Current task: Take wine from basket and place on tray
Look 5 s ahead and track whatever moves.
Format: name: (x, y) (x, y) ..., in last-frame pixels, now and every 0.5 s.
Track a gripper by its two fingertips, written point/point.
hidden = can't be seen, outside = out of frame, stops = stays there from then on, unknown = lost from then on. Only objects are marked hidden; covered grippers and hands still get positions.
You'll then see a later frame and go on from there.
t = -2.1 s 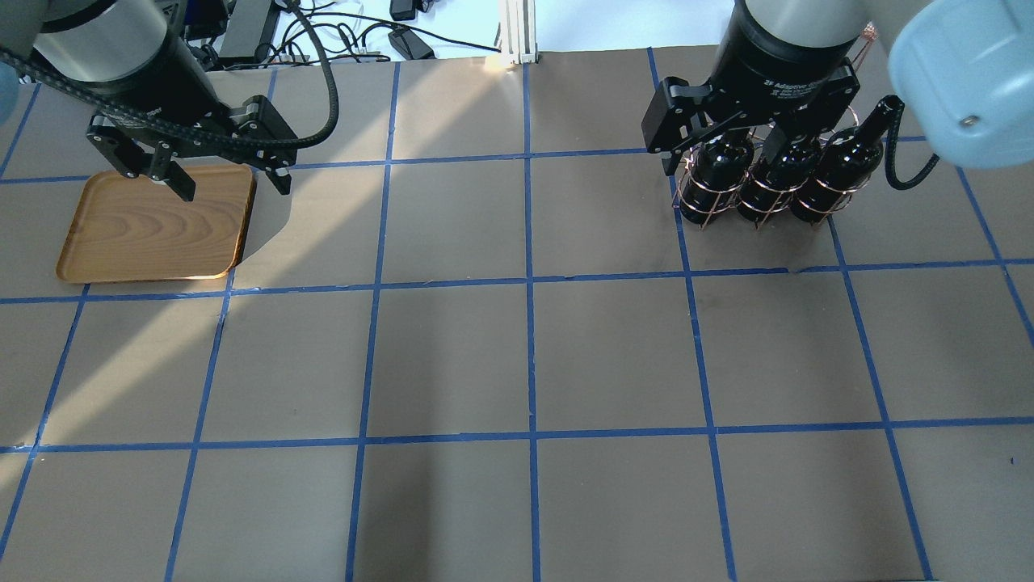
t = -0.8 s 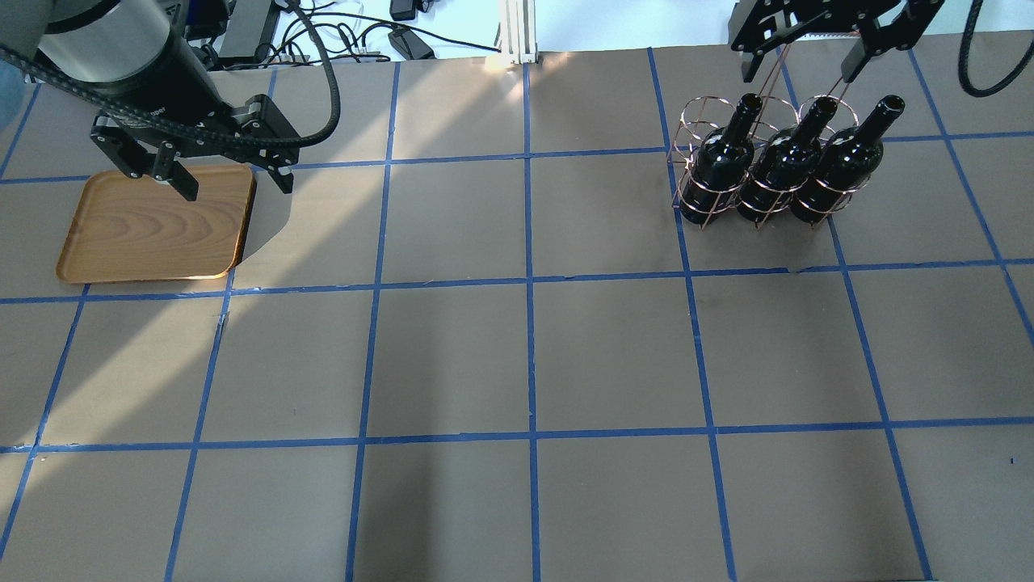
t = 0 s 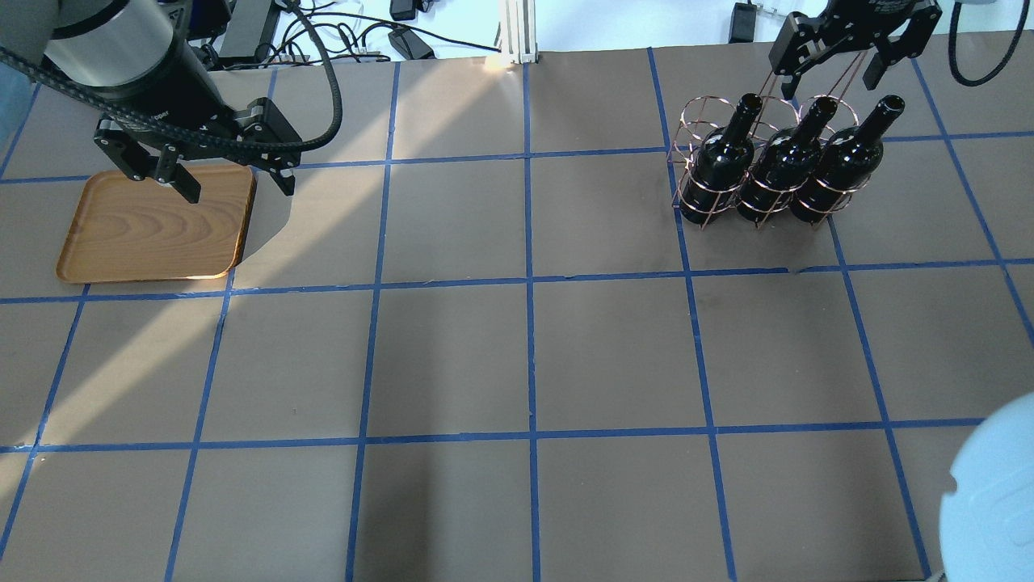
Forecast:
dark wine bottle: (785, 162) (785, 162) (785, 162) (785, 162) (785, 162) (790, 155) (809, 133) (815, 141) (760, 183) (651, 217) (543, 252)
robot's left gripper: (199, 196)/(287, 188) (199, 196)/(286, 188) (198, 196)/(286, 189) (198, 196)/(286, 189) (199, 197)/(286, 189) (199, 197)/(286, 189) (199, 195)/(287, 188) (197, 197)/(284, 190) (190, 195)/(278, 188) (181, 194)/(269, 186) (141, 186)/(230, 177)
robot's right gripper: (791, 92)/(868, 83) (786, 122)/(854, 108) (785, 122)/(848, 112) (783, 125)/(840, 117) (793, 128)/(826, 124) (801, 123)/(824, 120) (828, 85)/(854, 82) (858, 73)/(889, 70) (762, 149)/(791, 149) (628, 191)/(655, 194) (519, 228)/(544, 232)

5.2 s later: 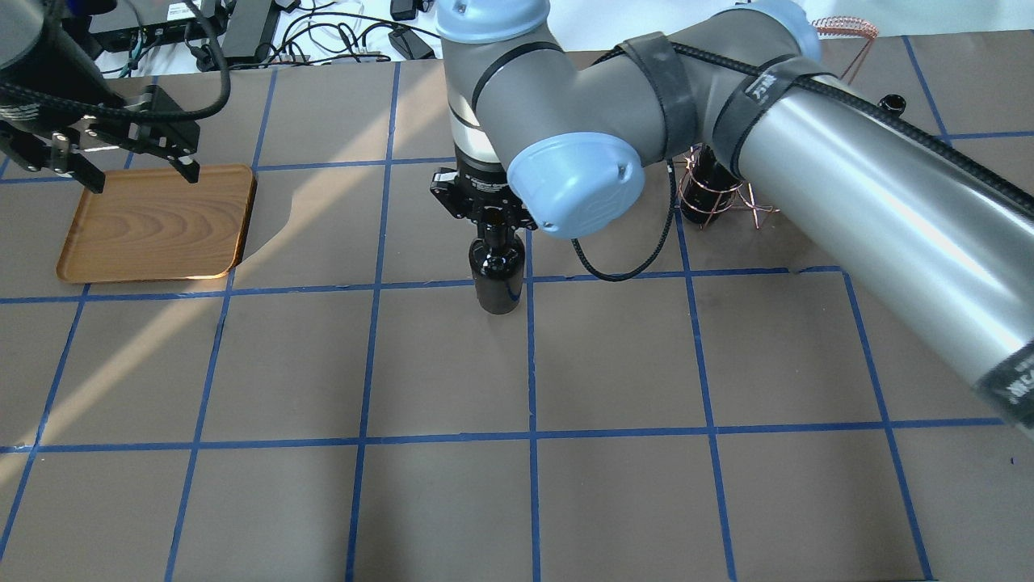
dark wine bottle: (496, 267) (442, 265) (387, 262) (368, 268) (376, 272) stops
robot's left gripper: (102, 185)/(191, 175) (55, 186)/(146, 174) (32, 189)/(123, 174) (32, 190)/(123, 175) (34, 191)/(124, 176) (34, 193)/(125, 178) (39, 202)/(129, 187) (42, 202)/(132, 187) (55, 205)/(143, 191) (108, 188)/(196, 180) (213, 191)/(297, 188)
robot's right gripper: (485, 232)/(510, 236) (426, 235)/(450, 240) (368, 233)/(392, 238) (352, 243)/(376, 247) (362, 254)/(386, 256) (362, 253)/(386, 254) (361, 253)/(385, 255) (342, 249)/(396, 254) (349, 222)/(426, 230) (507, 187)/(594, 196) (689, 184)/(785, 190)

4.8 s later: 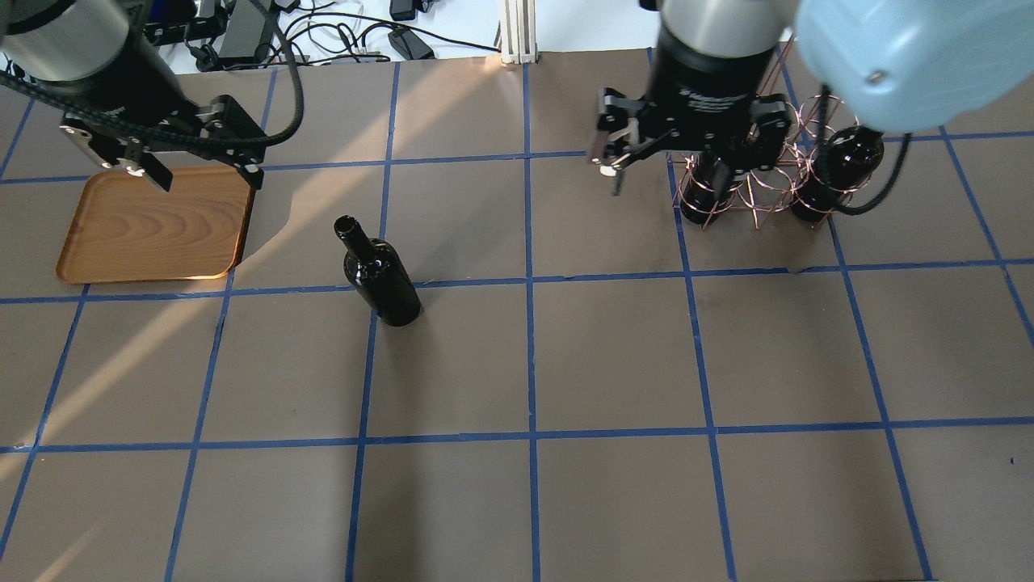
robot's left gripper: (171, 185)/(256, 182) (259, 197)/(340, 195) (296, 234)/(370, 234) (312, 251)/(377, 252) (328, 260)/(374, 260) (359, 260)/(360, 260) (349, 257)/(365, 256) (319, 242)/(383, 239) (326, 239)/(380, 236) (328, 245)/(377, 243) (341, 246)/(366, 245)
robot's right gripper: (624, 187)/(718, 192) (736, 190)/(831, 195) (741, 145)/(837, 149) (747, 100)/(844, 103) (734, 93)/(828, 97) (729, 71)/(821, 75) (734, 71)/(828, 74) (738, 91)/(831, 93) (737, 98)/(830, 100) (733, 95)/(824, 96) (731, 95)/(822, 96)

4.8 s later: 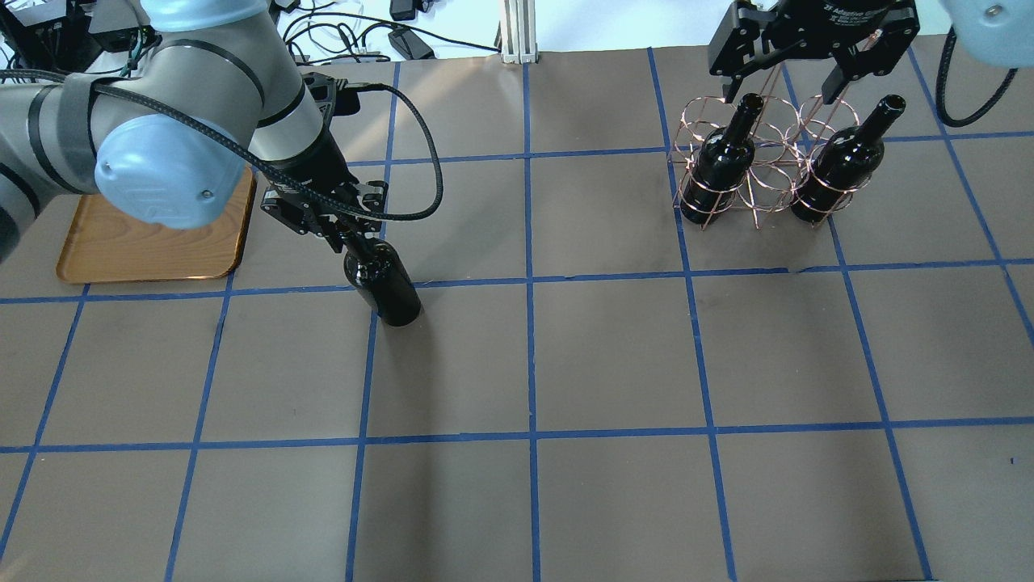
dark wine bottle: (378, 273) (364, 263) (274, 218) (157, 191) (101, 174) (108, 170) (114, 175) (113, 180) stops
robot's left gripper: (336, 246)/(370, 245) (335, 238)/(360, 237) (236, 180)/(263, 180) (86, 145)/(113, 147) (13, 129)/(37, 133) (34, 129)/(54, 133) (39, 138)/(58, 143) (39, 143)/(58, 147) (35, 143)/(63, 150) outside/(55, 153) outside/(39, 140)

